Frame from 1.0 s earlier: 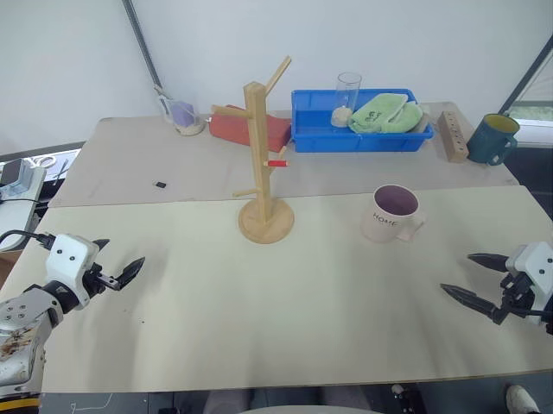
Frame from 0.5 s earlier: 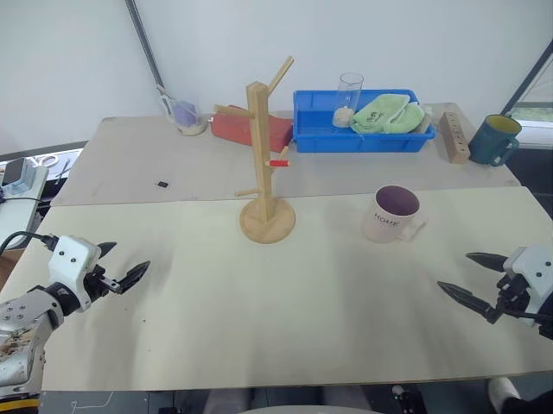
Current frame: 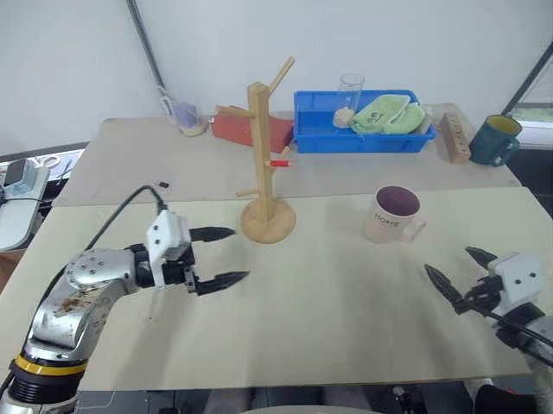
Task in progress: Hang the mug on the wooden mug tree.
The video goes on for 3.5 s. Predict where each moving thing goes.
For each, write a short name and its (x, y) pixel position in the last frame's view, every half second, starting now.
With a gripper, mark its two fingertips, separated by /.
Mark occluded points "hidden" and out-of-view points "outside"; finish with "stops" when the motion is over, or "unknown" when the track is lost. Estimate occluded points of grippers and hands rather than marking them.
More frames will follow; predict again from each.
pink HOME mug: (392, 214) (392, 214) (392, 214) (391, 223) (337, 186) (296, 191) (276, 195) (267, 195)
left gripper: (236, 231)/(251, 272) (277, 235)/(283, 284) (273, 235)/(280, 284) (271, 234)/(279, 280) (214, 215)/(232, 252) (209, 204)/(230, 241) (211, 197)/(232, 234) (214, 190)/(234, 229)
right gripper: (465, 248)/(424, 264) (448, 244)/(410, 241) (433, 231)/(407, 228) (419, 226)/(411, 228) (357, 157)/(353, 162) (302, 154)/(300, 158) (278, 153)/(276, 158) (282, 129)/(284, 166)

